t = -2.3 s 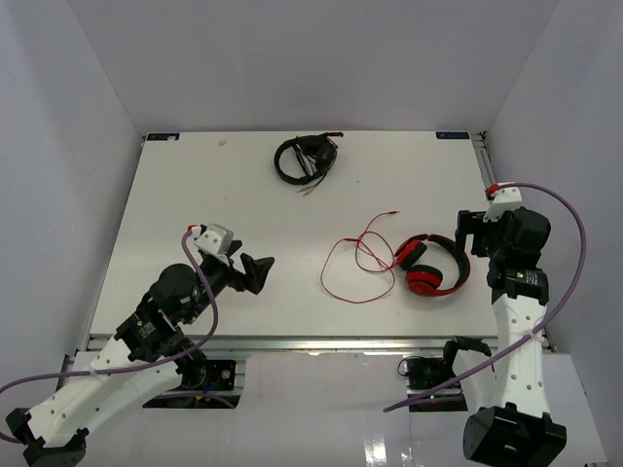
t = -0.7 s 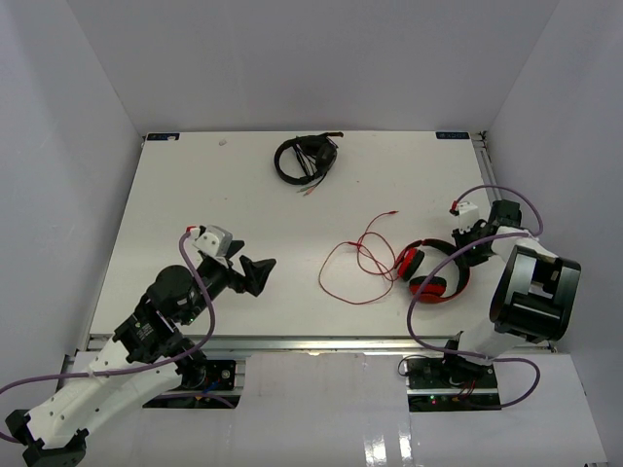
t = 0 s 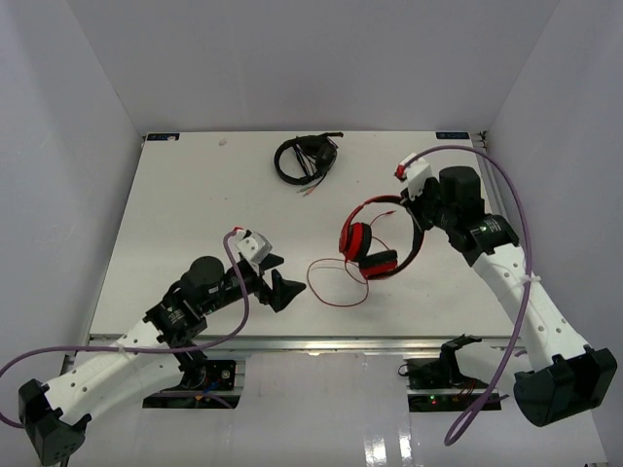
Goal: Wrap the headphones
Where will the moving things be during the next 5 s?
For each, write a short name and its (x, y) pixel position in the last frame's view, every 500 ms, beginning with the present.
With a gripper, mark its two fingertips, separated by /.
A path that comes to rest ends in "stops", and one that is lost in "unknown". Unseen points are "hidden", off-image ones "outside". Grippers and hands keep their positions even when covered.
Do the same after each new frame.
red headphones with cable: (378, 243) (366, 186) (363, 168) (368, 168) (371, 169) (378, 163) (388, 171) (389, 213) (383, 247) (381, 264) (374, 275)
robot's left gripper: (285, 260)/(305, 284) (306, 250)/(323, 280) (314, 245)/(331, 274) (319, 250)/(327, 264) (317, 258)/(327, 273) (325, 268)/(325, 268) (342, 289)/(342, 289) (317, 233)/(317, 233) (320, 175)/(320, 175) (319, 137)/(319, 137) (349, 139)/(349, 139)
robot's right gripper: (408, 207)/(409, 206) (407, 150)/(409, 149) (402, 144)/(403, 143) (408, 140)/(409, 140) (410, 142)/(411, 141) (415, 140)/(417, 139) (437, 147)/(438, 147) (430, 186)/(432, 185) (405, 214)/(406, 213) (410, 225)/(411, 224) (394, 238)/(395, 236)

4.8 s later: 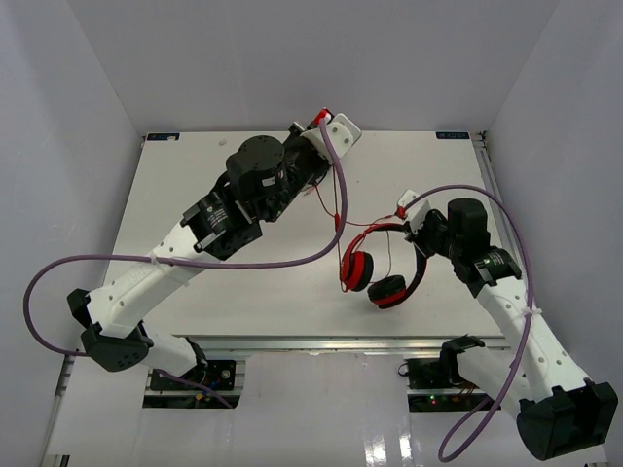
red headphones with cable: (381, 268) (367, 283) (365, 284) (369, 262) (371, 215) (381, 181) (383, 175) (386, 179) (386, 186) (387, 182) (396, 168)
robot's left gripper: (326, 130)/(326, 130) (362, 146)/(362, 146) (313, 150)/(313, 150) (307, 200)/(307, 200) (333, 219)/(336, 223) (345, 240)/(352, 248) (335, 242)/(351, 261) (349, 239)/(365, 252) (373, 234)/(378, 235) (390, 252)/(390, 252) (393, 279)/(393, 279)
robot's right gripper: (406, 232)/(407, 230) (386, 242)/(387, 241) (381, 240)/(382, 239) (385, 220)/(386, 219) (395, 181)/(396, 180) (405, 166)/(406, 166) (407, 161)/(407, 161) (407, 162)/(408, 162) (407, 166)/(408, 166) (410, 164)/(411, 163) (437, 160)/(439, 160)

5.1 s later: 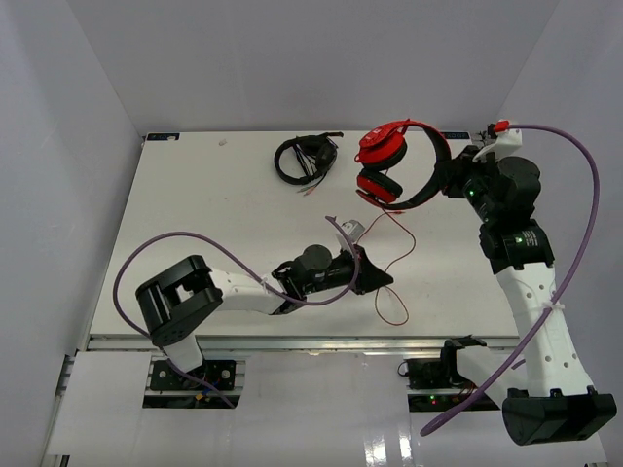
red headphones with cable: (397, 166) (395, 190) (383, 210) (374, 235) (363, 256) (361, 260) (365, 248) (368, 234) (369, 221) stops
robot's left gripper: (393, 280)/(393, 280) (388, 304)/(388, 304) (410, 294)/(410, 294) (369, 231)/(369, 231) (338, 209)/(338, 209) (322, 221)/(322, 221) (329, 226)/(334, 230) (319, 243)/(334, 257) (312, 264)/(330, 276) (336, 246)/(356, 257) (333, 225)/(356, 232)
robot's right gripper: (438, 163)/(440, 163) (443, 182)/(445, 182) (429, 196)/(430, 196) (409, 210)/(411, 210) (385, 229)/(386, 228) (385, 225)/(386, 224) (388, 220)/(389, 219) (390, 205)/(391, 204) (392, 200)/(393, 199) stops

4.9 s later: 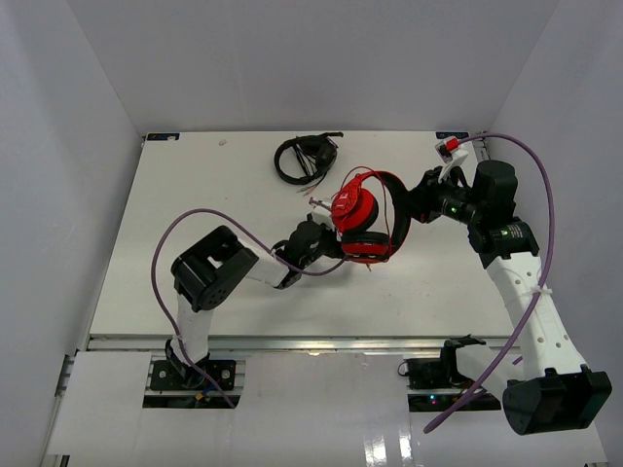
red headphones with cable: (369, 217) (369, 217) (369, 217) (372, 210) (377, 190) (381, 186) (379, 200) (372, 221) (367, 206) (365, 197) (367, 185)
robot's left gripper: (336, 232)/(358, 240) (331, 220)/(354, 224) (340, 223)/(340, 223) (346, 253)/(346, 253) (356, 304)/(356, 304) (378, 346)/(378, 346) (390, 323)/(390, 323) (385, 297)/(385, 297) (365, 322)/(365, 322) (388, 335)/(388, 335) (413, 352)/(413, 352)
robot's right gripper: (394, 199)/(395, 198) (393, 199)/(394, 198) (394, 199)/(395, 198) (398, 192)/(399, 192) (406, 183)/(407, 183) (415, 181)/(416, 181) (415, 192)/(416, 192) (405, 205)/(406, 205) (400, 197)/(401, 196) (390, 190)/(391, 190) (398, 187)/(399, 188)

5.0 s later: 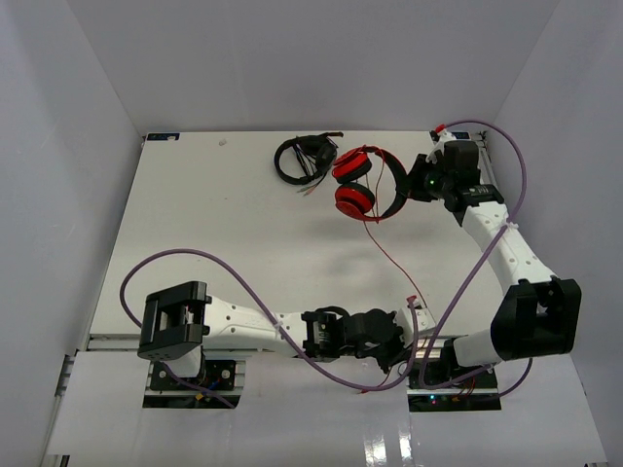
red headphones with cable: (367, 184) (373, 182) (373, 189) (369, 194) (365, 194) (363, 194) (366, 192) (365, 193) (364, 194) (365, 190) (370, 168)
robot's left gripper: (414, 356)/(414, 356) (419, 378)/(419, 378) (417, 372)/(417, 372) (397, 346)/(397, 346) (391, 346)/(391, 346) (382, 348)/(382, 348) (378, 340)/(378, 340) (386, 325)/(386, 325) (379, 328)/(379, 328) (378, 329)/(378, 329) (385, 343)/(385, 343)
robot's right gripper: (398, 187)/(400, 187) (409, 188)/(410, 188) (408, 191)/(409, 191) (400, 193)/(401, 192) (393, 192)/(394, 192) (386, 193)/(387, 194) (389, 193)/(390, 193) (389, 193)/(389, 193) (387, 194)/(388, 194) (385, 189)/(386, 189) (397, 169)/(398, 169)

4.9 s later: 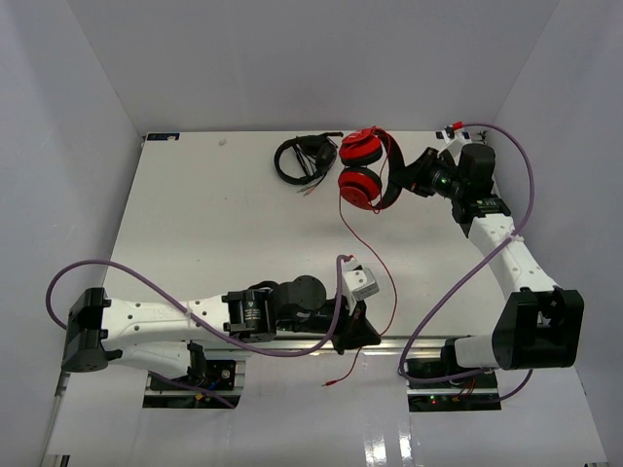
red headphones with cable: (369, 170) (379, 152) (375, 153) (355, 177) (356, 211) (350, 243) (348, 232) (345, 222) (344, 208) stops
robot's left gripper: (380, 340)/(380, 340) (391, 351)/(391, 351) (383, 337)/(383, 337) (380, 286)/(380, 286) (357, 192)/(357, 192) (313, 153)/(313, 153) (298, 168)/(298, 168) (301, 208)/(301, 208) (316, 229)/(316, 229) (334, 237)/(334, 237) (336, 239)/(336, 239)
robot's right gripper: (391, 175)/(391, 175) (408, 157)/(409, 158) (409, 157)/(411, 157) (395, 167)/(397, 167) (391, 187)/(392, 186) (375, 207)/(376, 206) (366, 224)/(367, 223) (365, 208)/(366, 207) (369, 192)/(370, 192) (382, 206)/(383, 207) (380, 210)/(381, 211)

